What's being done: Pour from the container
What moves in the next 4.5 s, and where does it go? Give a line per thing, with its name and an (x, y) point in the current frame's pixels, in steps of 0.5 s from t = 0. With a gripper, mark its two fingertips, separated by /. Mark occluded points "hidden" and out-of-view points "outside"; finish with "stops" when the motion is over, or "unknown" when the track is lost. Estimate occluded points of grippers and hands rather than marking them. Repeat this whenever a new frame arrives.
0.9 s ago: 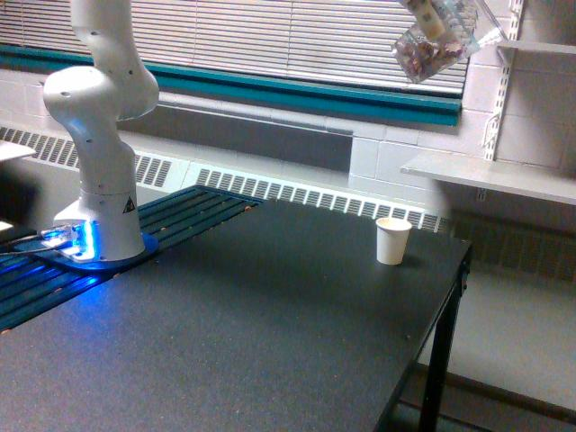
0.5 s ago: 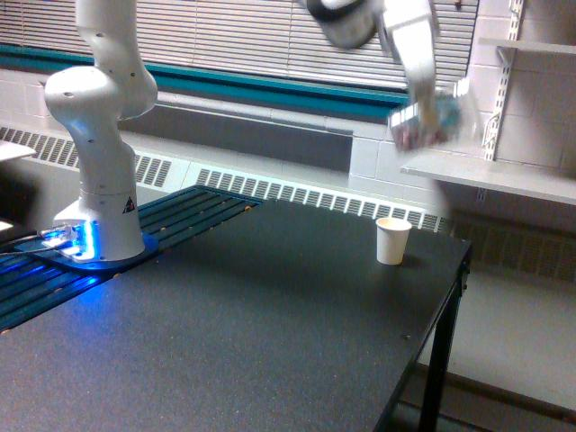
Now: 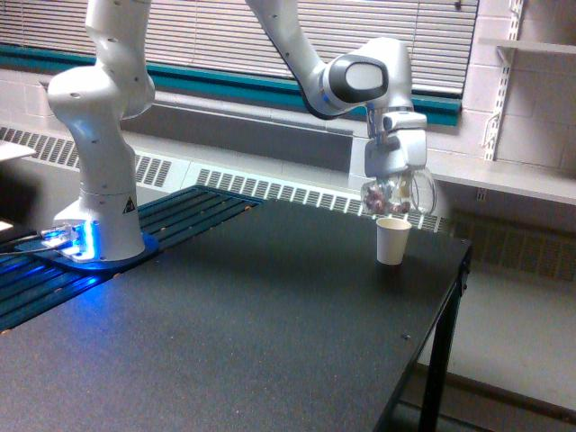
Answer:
clear plastic container: (399, 193) (392, 184) (386, 176) (365, 184) (355, 191) (357, 197) (367, 199) (367, 199) (373, 196) (373, 196)
small colorful pieces: (381, 201) (375, 194) (369, 187) (347, 193) (340, 199) (342, 204) (352, 207) (371, 216) (390, 225) hidden
gripper: (397, 196)/(395, 196) (407, 164)/(405, 165) (385, 179)/(383, 180) (366, 185)/(364, 186) (354, 192)/(352, 193) (357, 199)/(355, 199) (367, 201)/(365, 202) (365, 203)/(362, 203) (372, 199)/(370, 200) (372, 199)/(369, 200)

